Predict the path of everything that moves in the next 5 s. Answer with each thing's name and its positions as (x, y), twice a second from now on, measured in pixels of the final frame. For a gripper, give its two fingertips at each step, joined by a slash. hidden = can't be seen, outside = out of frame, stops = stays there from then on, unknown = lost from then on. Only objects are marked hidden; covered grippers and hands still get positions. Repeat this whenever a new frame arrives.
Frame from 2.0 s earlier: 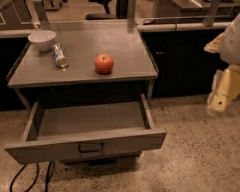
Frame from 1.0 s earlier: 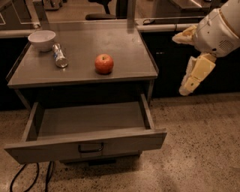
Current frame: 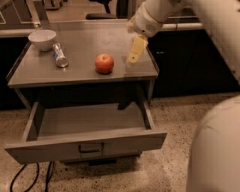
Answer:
red apple: (104, 64) (104, 64) (104, 64) (104, 64) (104, 64) (104, 64) (104, 64) (104, 63) (103, 61) (103, 61) (110, 57)
robot gripper with yellow fingers: (129, 65)/(127, 25) (124, 66)/(122, 24) (121, 67)/(119, 29) (115, 70)/(114, 38) (109, 73)/(107, 46) (108, 73)/(105, 46) (107, 74)/(104, 47) (103, 72)/(101, 50) (101, 68)/(98, 54) (101, 68)/(99, 54) (107, 64)/(106, 48)

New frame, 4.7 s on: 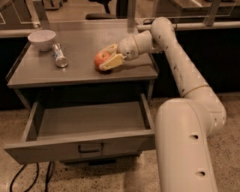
red apple: (104, 61) (114, 55) (124, 48) (132, 44) (137, 45) (139, 53) (137, 61) (134, 72) (125, 99) (115, 120) (110, 125)
robot gripper with yellow fingers: (101, 68)/(99, 54) (111, 62)/(109, 46) (120, 56)/(120, 38) (128, 53)/(128, 33) (130, 58)/(133, 33) (130, 68)/(135, 40) (129, 76)/(134, 48) (125, 86)/(132, 59) (116, 111)/(123, 88) (108, 129)/(113, 110) (103, 132)/(107, 116)

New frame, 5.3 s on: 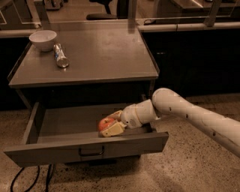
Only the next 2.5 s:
red apple: (108, 126) (108, 127) (111, 128) (111, 129) (113, 130) (116, 132)
gray wooden drawer with black handle: (89, 132) (89, 133) (89, 135) (89, 137) (88, 138) (88, 139)
robot gripper with yellow fingers: (101, 133)/(105, 119) (102, 134)/(106, 119) (104, 135)/(109, 120) (104, 135)/(109, 120) (104, 139)/(113, 116) (105, 143)/(117, 113)

